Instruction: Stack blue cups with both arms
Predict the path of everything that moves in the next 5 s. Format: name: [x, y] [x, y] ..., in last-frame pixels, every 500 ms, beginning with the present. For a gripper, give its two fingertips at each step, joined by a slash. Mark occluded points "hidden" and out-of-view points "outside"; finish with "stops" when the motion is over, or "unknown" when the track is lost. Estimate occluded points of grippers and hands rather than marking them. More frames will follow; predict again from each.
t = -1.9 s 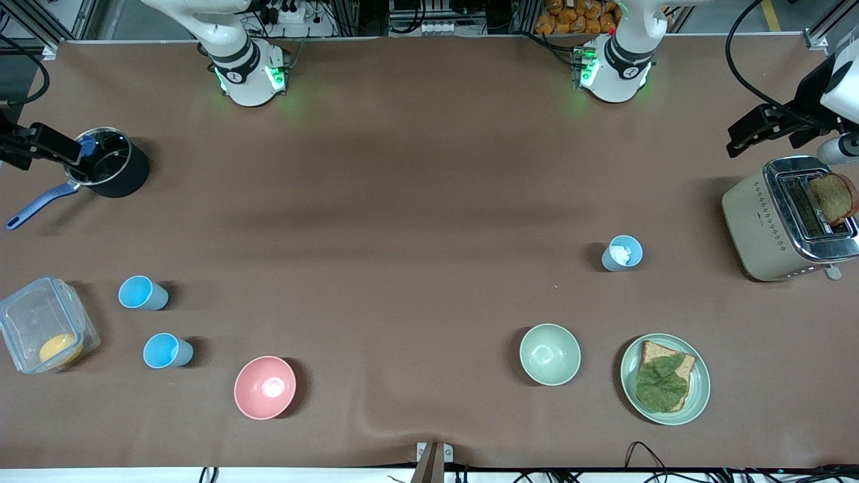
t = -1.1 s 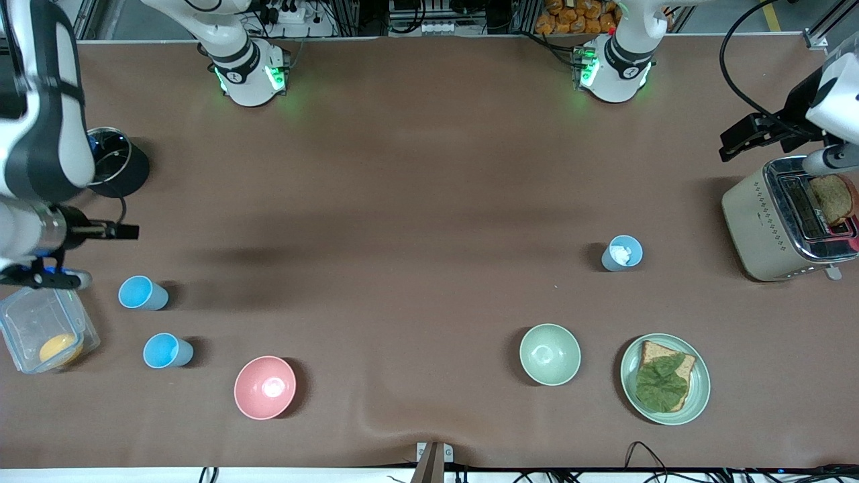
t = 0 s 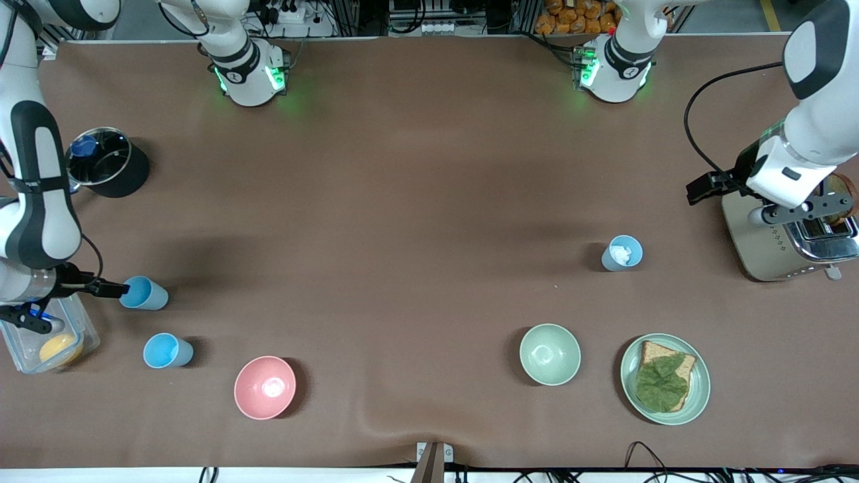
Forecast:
blue cup: [142, 293] [142, 293] [140, 295] [137, 291] [132, 275] [130, 263] [132, 262] [135, 262] [138, 262] [148, 263] [166, 265]
pale blue cup with white inside: [621, 252] [621, 252] [621, 252] [621, 252] [621, 252] [621, 252] [612, 253] [593, 255] [572, 256] [480, 237] [427, 223]
robot's left gripper: [691, 201]/[738, 193] [683, 211]/[725, 202] [671, 219]/[712, 210] [662, 230]/[700, 221] [645, 243]/[682, 236] [635, 254]/[671, 248] [626, 259]/[654, 255] [628, 258]/[635, 257] [583, 255]/[584, 255] [486, 232]/[487, 231] [429, 216]/[431, 215]
robot's right gripper: [91, 277]/[124, 289] [103, 284]/[135, 295] [123, 288]/[132, 292] [124, 297]/[126, 298] [115, 265]/[117, 265] [116, 258]/[117, 258] [116, 257]/[118, 258] [121, 258]/[123, 258] [123, 258]/[125, 259] [126, 259]/[128, 259] [153, 260]/[154, 261]

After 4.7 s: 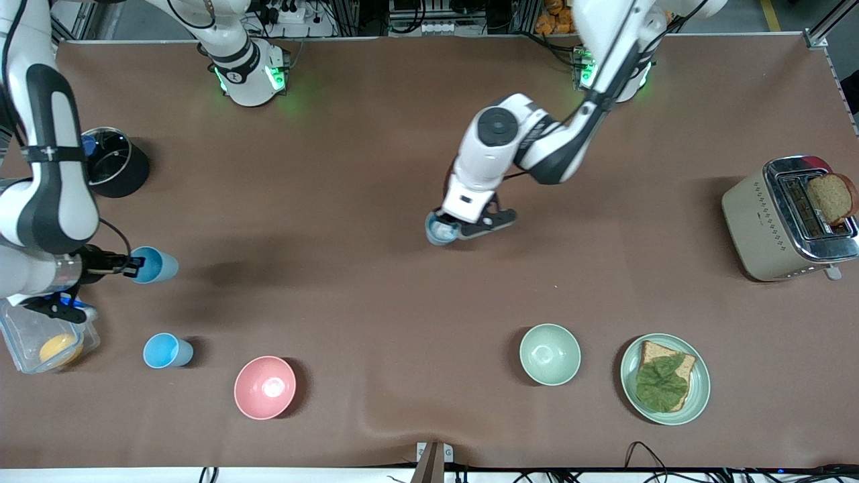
blue cup: [154, 264] [174, 266] [186, 267] [231, 259] [283, 249] [333, 238] [376, 222] [417, 207] stops
pale blue cup with white inside: [443, 228] [415, 219] stops
robot's left gripper: [454, 225]/[455, 224] [426, 217]/[428, 217] [413, 210]/[441, 204] [538, 202]/[585, 189] [651, 219]/[707, 213] [717, 197]/[775, 189] [713, 198]/[772, 190] [722, 201]/[780, 191] [706, 204]/[763, 196] [698, 204]/[754, 197] [693, 207]/[748, 200]
robot's right gripper: [138, 260]/[140, 261] [159, 261]/[161, 261] [168, 261]/[170, 262] [191, 260]/[193, 261] [262, 251]/[263, 252] [325, 227]/[327, 229] [396, 196]/[397, 197] [403, 196]/[404, 198] [407, 199]/[408, 200] [393, 196]/[411, 211] [279, 208]/[318, 224]

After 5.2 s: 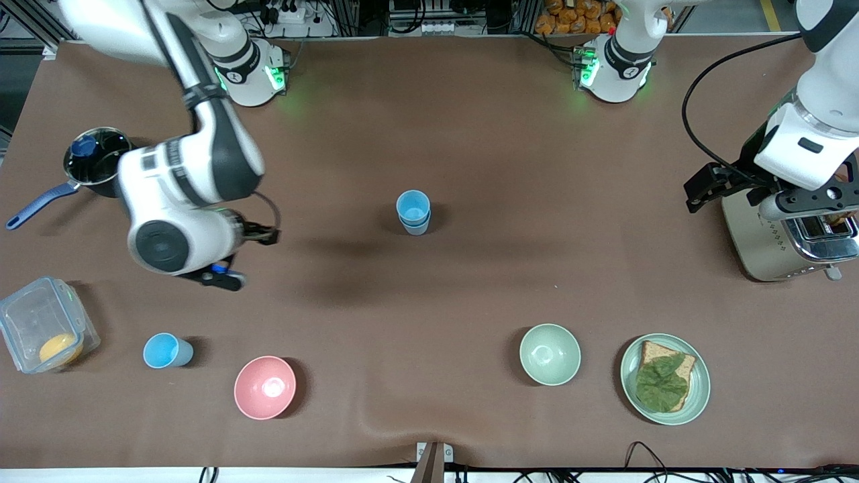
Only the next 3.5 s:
robot's right gripper: [225, 218]/[267, 229] [155, 215]/[196, 219] [127, 202]/[171, 205] [49, 201]/[103, 198] [26, 178]/[83, 179] [33, 178]/[89, 179] stops

